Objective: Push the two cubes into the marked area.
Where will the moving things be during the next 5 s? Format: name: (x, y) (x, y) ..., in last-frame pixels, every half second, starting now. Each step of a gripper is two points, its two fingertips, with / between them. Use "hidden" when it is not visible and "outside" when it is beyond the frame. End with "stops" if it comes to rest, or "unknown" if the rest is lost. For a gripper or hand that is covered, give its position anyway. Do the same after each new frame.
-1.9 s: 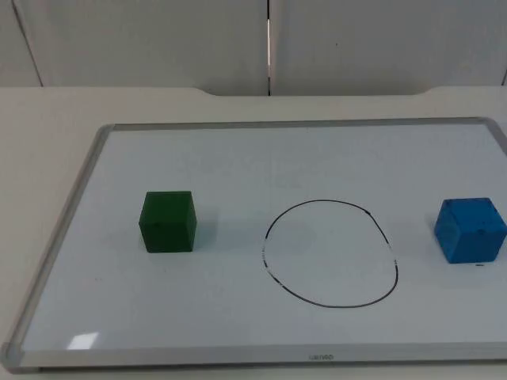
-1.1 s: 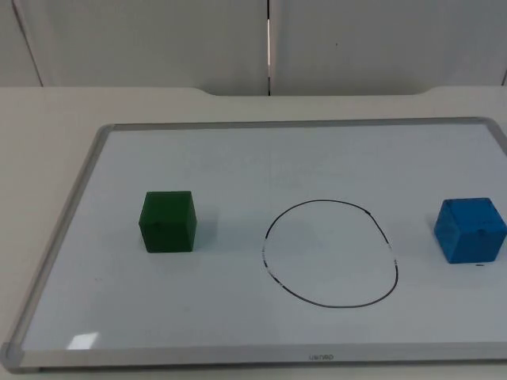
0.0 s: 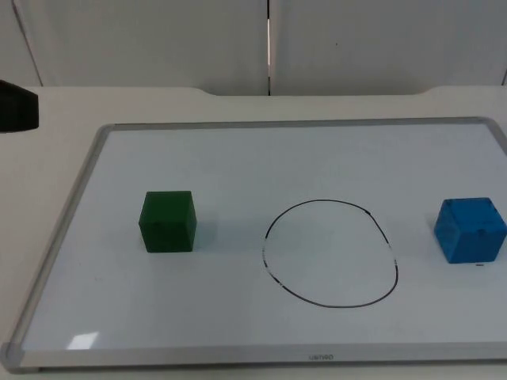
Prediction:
green cube: (168, 222) (168, 222) (168, 222) (168, 222) (168, 222) (168, 222) (171, 222) (179, 222) (188, 222) (196, 223) (204, 225)
robot's left gripper: (22, 109)/(22, 109) (77, 122)/(77, 122) (122, 163)/(122, 163) (96, 187)/(96, 187) (121, 204)/(121, 204) (116, 217)/(116, 217) (132, 237)/(132, 237) (143, 228)/(143, 228) (158, 222)/(158, 222) (170, 219)/(170, 219) (178, 224)/(178, 224)

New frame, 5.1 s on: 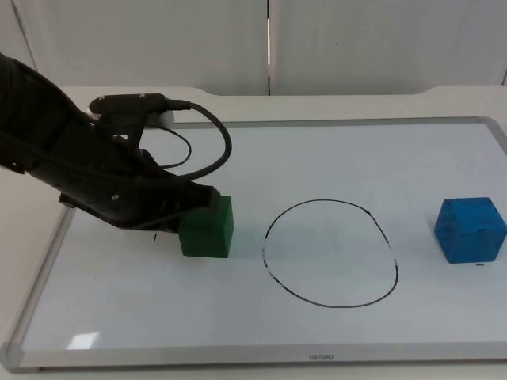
green cube: (206, 226) (221, 229) (227, 230) (236, 233) (238, 234) (242, 234) (247, 235) (260, 238) (267, 237) (275, 239) (283, 241)
robot's left gripper: (179, 225)/(179, 225) (190, 229)/(190, 229) (200, 230)/(200, 230) (210, 235)/(210, 235) (211, 235)/(211, 235) (220, 237)/(220, 237) (220, 237)/(220, 237) (230, 241)/(230, 241) (242, 234)/(242, 234) (249, 239)/(249, 239) (258, 243)/(258, 243)

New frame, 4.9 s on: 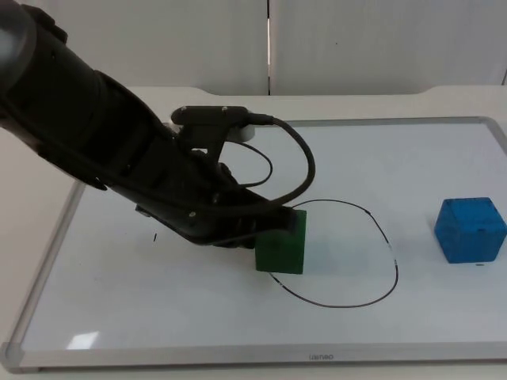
green cube: (280, 241) (295, 242) (307, 244) stops
robot's left gripper: (255, 242)/(255, 242) (268, 248)/(268, 248) (282, 239)/(282, 239) (279, 182)/(279, 182) outside outside outside outside outside outside outside

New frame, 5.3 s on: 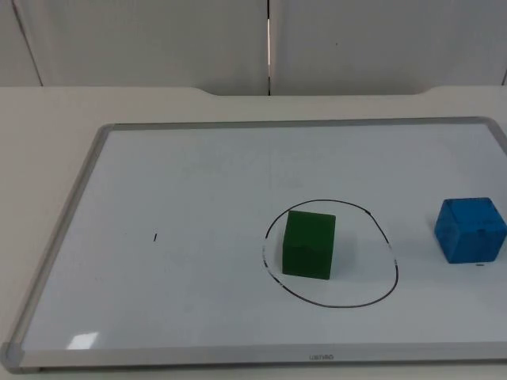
blue cube: (470, 230) (470, 230) (470, 230) (470, 230) (470, 230) (470, 230) (469, 230) (466, 231) (462, 231) (457, 232) (454, 234)

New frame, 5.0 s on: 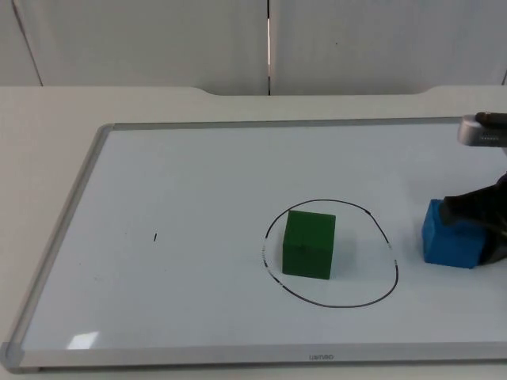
blue cube: (454, 234) (438, 232) (429, 229) (420, 230) (406, 234) (399, 236) (397, 236) (387, 238) (372, 242) (361, 244) (359, 244)
robot's right gripper: outside (500, 240)/(500, 240) (490, 215)/(490, 215) (486, 214)/(486, 214) (459, 218)/(459, 218) (459, 218)/(459, 218) (456, 220)/(456, 220) (453, 221)/(453, 221) (432, 224)/(432, 224) (420, 228)/(420, 228) (419, 224)/(419, 224)

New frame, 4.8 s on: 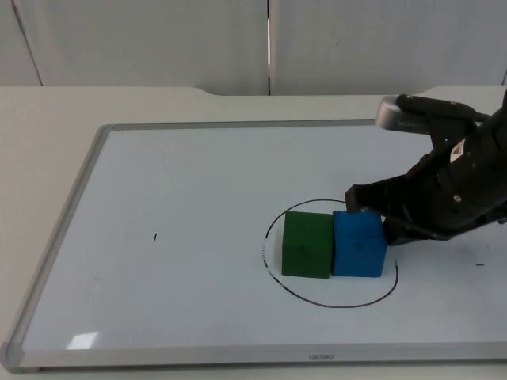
robot's right gripper: (419, 226)/(419, 226) (419, 222)/(419, 222) (470, 164)/(470, 164) outside outside outside outside outside outside outside outside

